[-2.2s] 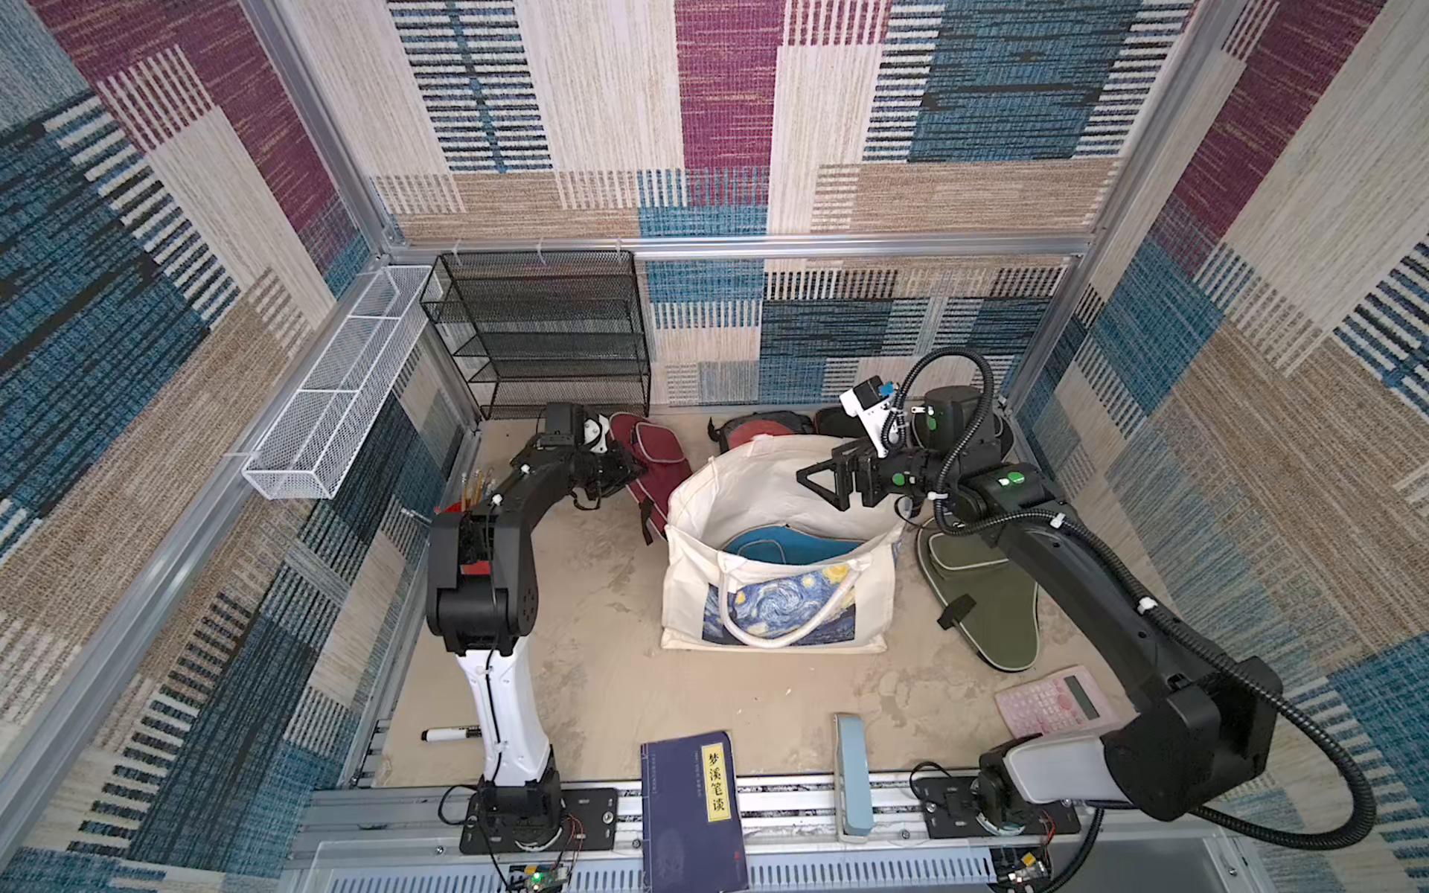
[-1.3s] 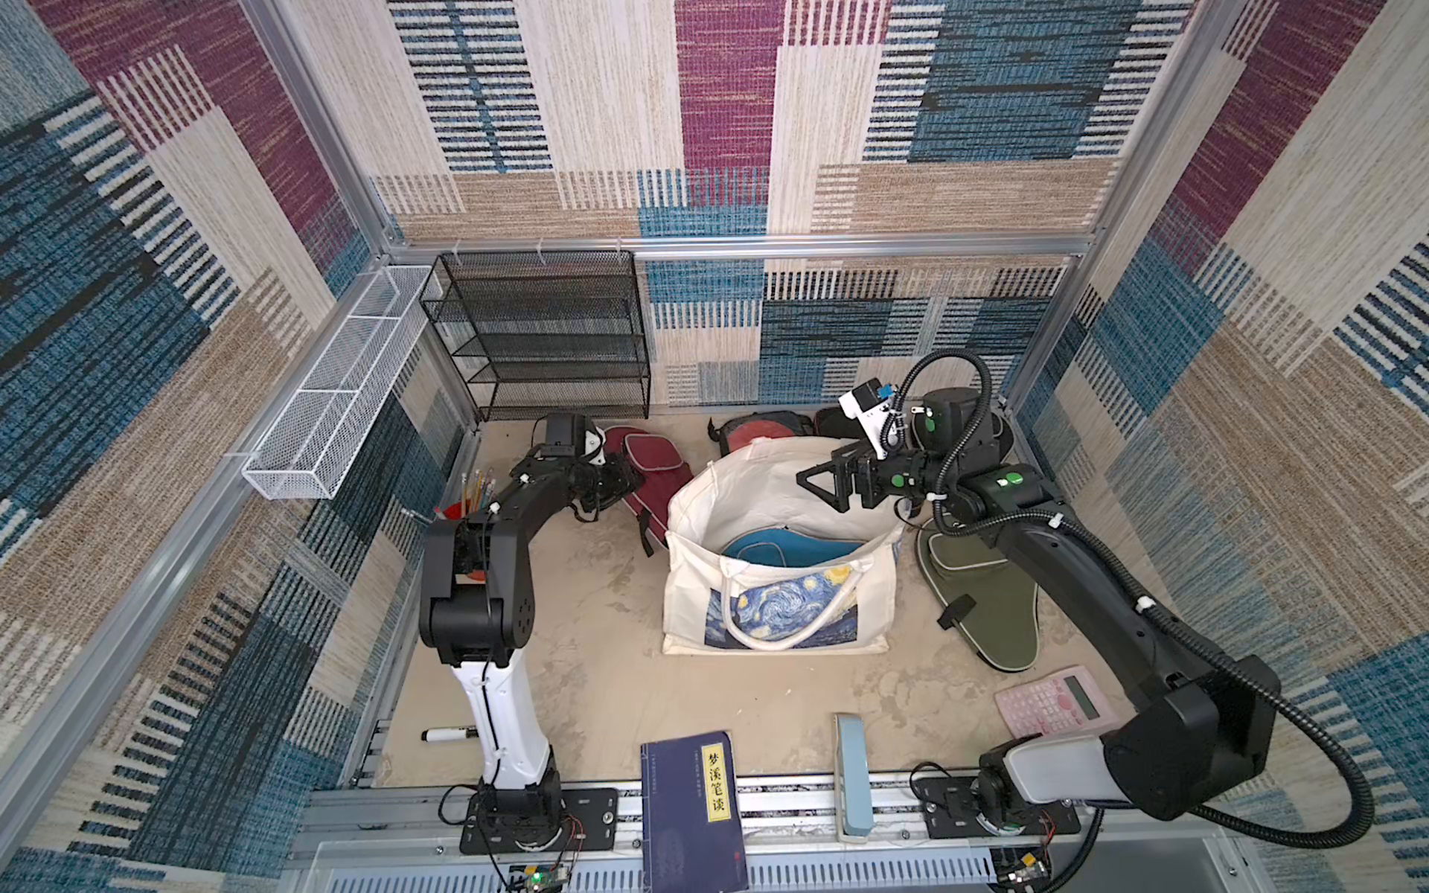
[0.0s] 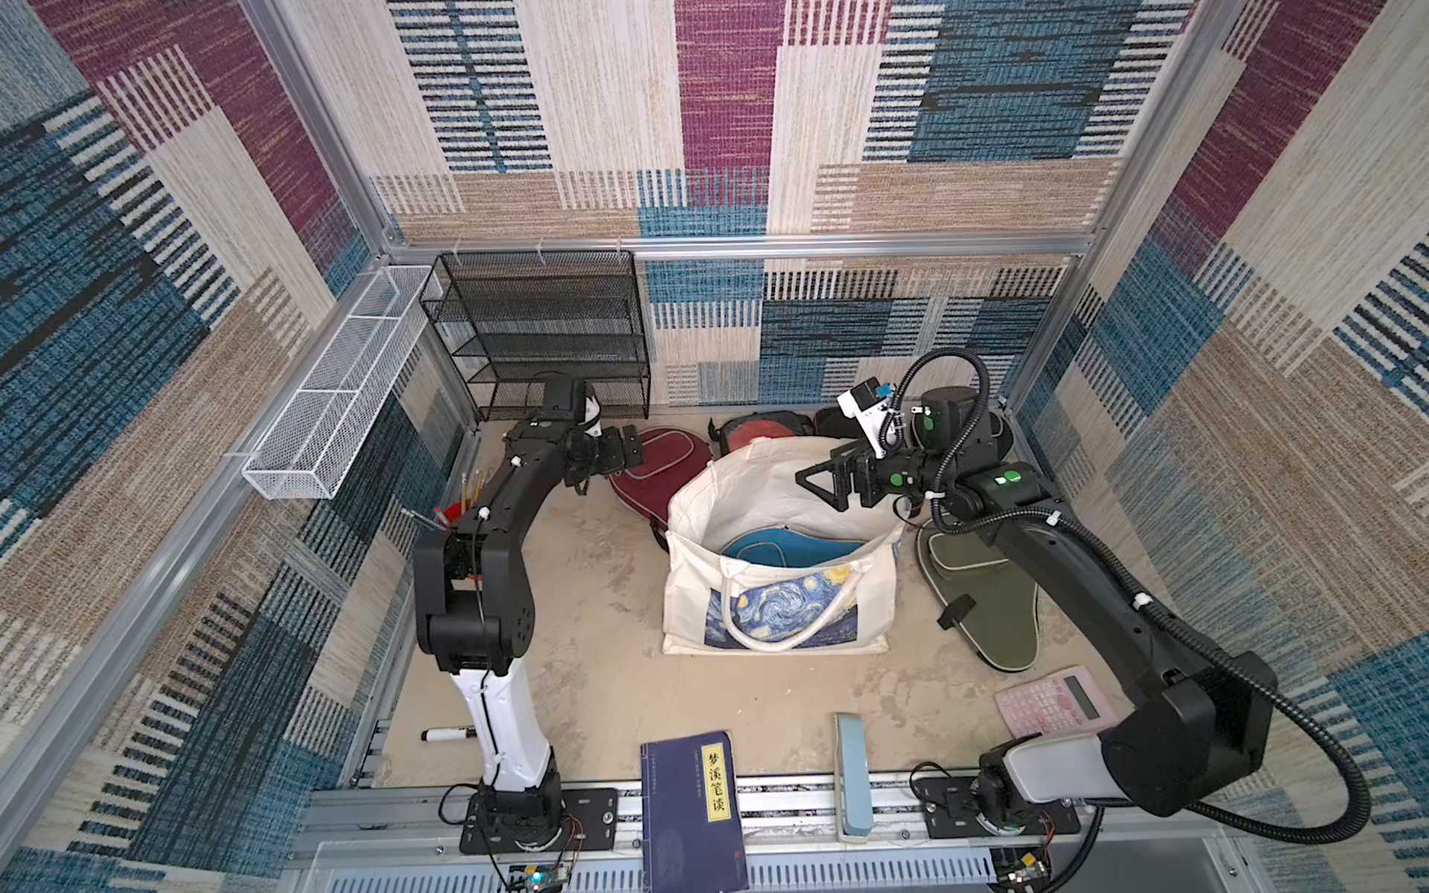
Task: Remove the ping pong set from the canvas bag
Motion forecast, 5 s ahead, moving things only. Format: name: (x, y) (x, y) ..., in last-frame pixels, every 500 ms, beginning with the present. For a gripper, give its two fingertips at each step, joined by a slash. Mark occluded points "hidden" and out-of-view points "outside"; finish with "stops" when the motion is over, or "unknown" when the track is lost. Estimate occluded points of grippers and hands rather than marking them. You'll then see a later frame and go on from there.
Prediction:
blue paddle case: (784, 567) (784, 567) (786, 567) (788, 567) (774, 572) (772, 574) (777, 577) (779, 584) (784, 583) (795, 567) (792, 516)
robot's left gripper: (596, 468)/(644, 453) (624, 426)/(679, 428) (699, 471)/(738, 483) (716, 459)/(719, 461) (701, 479)/(704, 480) (711, 484)/(715, 486) (729, 495)/(732, 498) (736, 506)/(739, 508) (718, 497)/(720, 500) (712, 496)/(715, 498) (671, 457)/(711, 489)
robot's right gripper: (797, 477)/(830, 456) (802, 485)/(835, 462) (803, 501)/(837, 478) (783, 512)/(818, 482) (782, 605)/(815, 564) (774, 575)/(813, 543) (778, 568)/(811, 534) (781, 572)/(787, 564) (804, 564)/(806, 562) (814, 542)/(816, 539) (829, 495)/(831, 492)

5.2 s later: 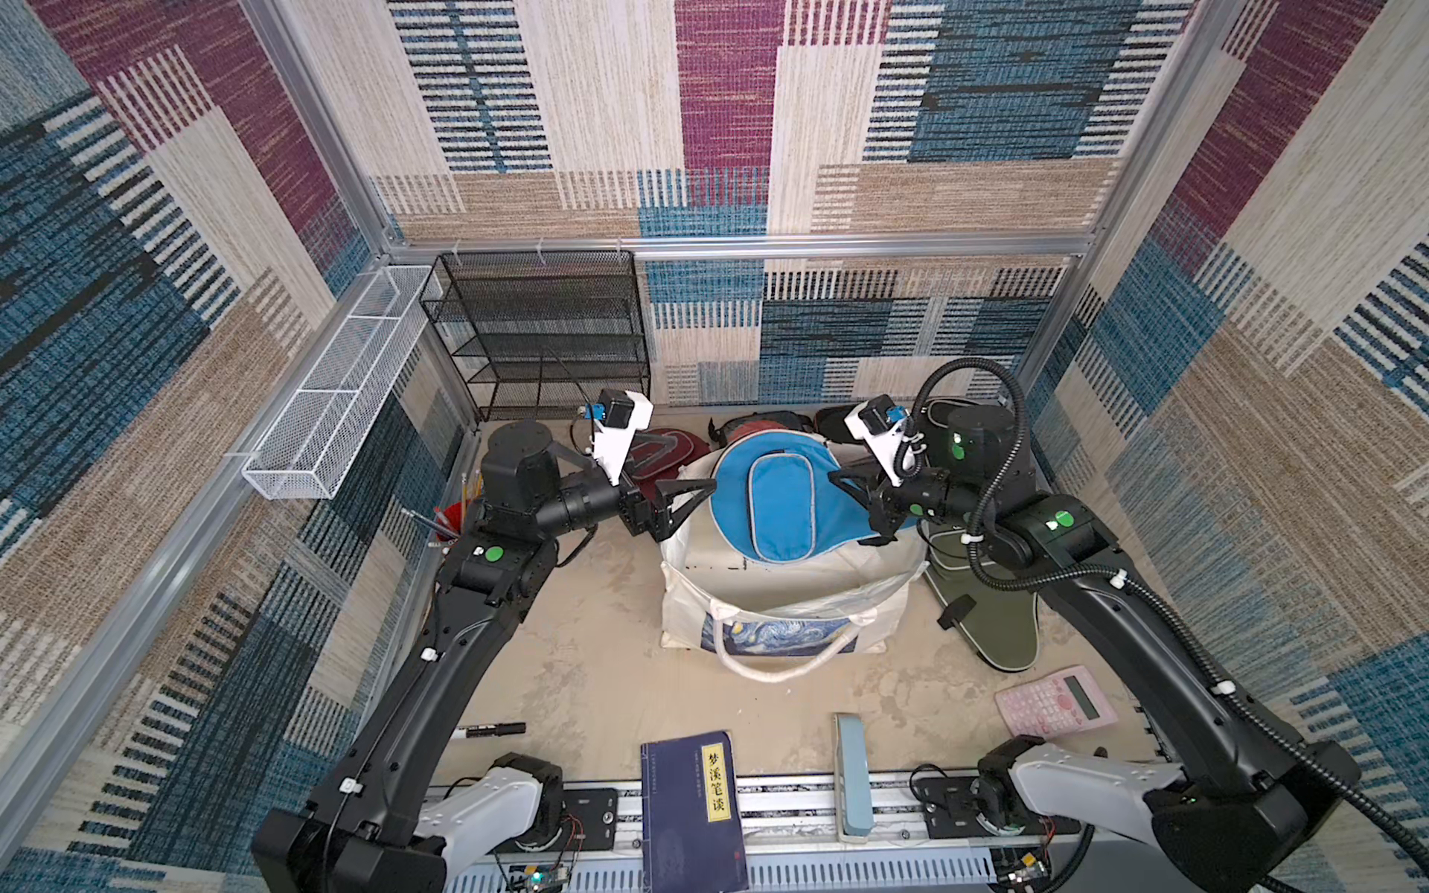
blue paddle case: (790, 496) (774, 485) (777, 494) (785, 508) (790, 492) (808, 432) (804, 419) (787, 415) (759, 395) (677, 460) (582, 546)
robot's left gripper: (676, 442)/(713, 483) (701, 460)/(717, 479) (718, 468)/(721, 476) (719, 478)/(722, 488) (712, 458)/(721, 480) (639, 433)/(686, 471) (686, 434)/(714, 462) (732, 414)/(746, 443) (728, 416)/(731, 425) (595, 395)/(610, 402) (547, 532)/(564, 532)
robot's right gripper: (829, 476)/(832, 473) (809, 464)/(811, 461) (816, 487)/(840, 428) (814, 514)/(816, 468) (828, 501)/(828, 496) (858, 441)/(860, 437) (851, 434)/(851, 432) (825, 439)/(824, 437) (819, 447)/(816, 435) (807, 462)/(824, 436) (807, 486)/(824, 460)

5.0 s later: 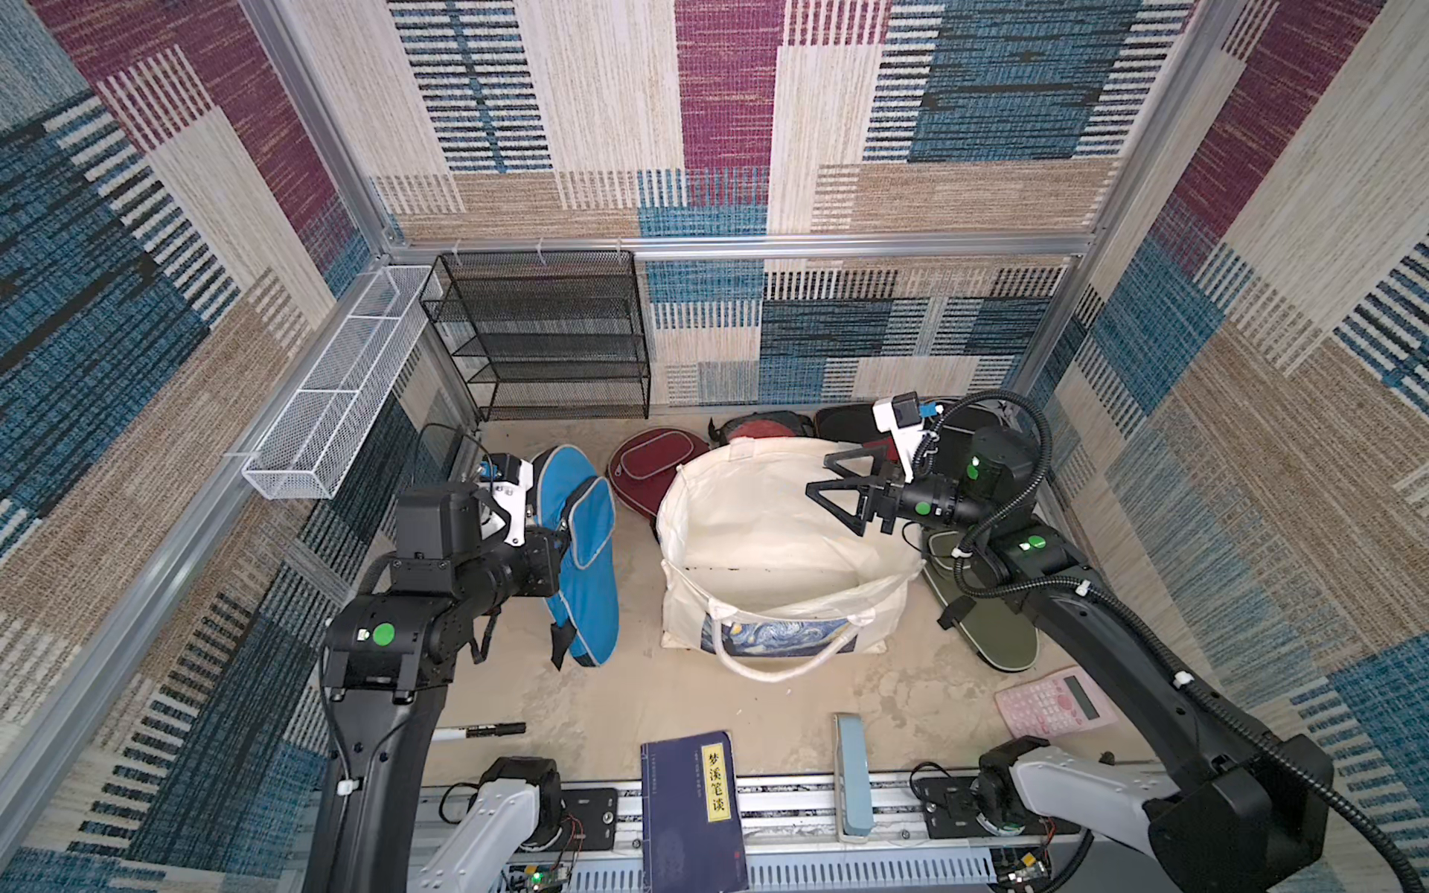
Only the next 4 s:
blue paddle case: (576, 551) (607, 575) (609, 583) (610, 590) stops
robot's left gripper: (550, 538)/(566, 537) (582, 556)/(595, 554) (581, 559)/(593, 556) (555, 570)/(590, 561) (533, 548)/(577, 541) (525, 523)/(589, 531) (552, 543)/(611, 542) (557, 549)/(615, 550) (537, 548)/(593, 547)
robot's right gripper: (807, 487)/(824, 461) (806, 491)/(823, 465) (800, 486)/(818, 462) (799, 484)/(817, 461) (804, 480)/(827, 455) (913, 420)/(967, 405) (952, 478)/(1009, 489) (954, 522)/(1010, 535) (937, 524)/(994, 531)

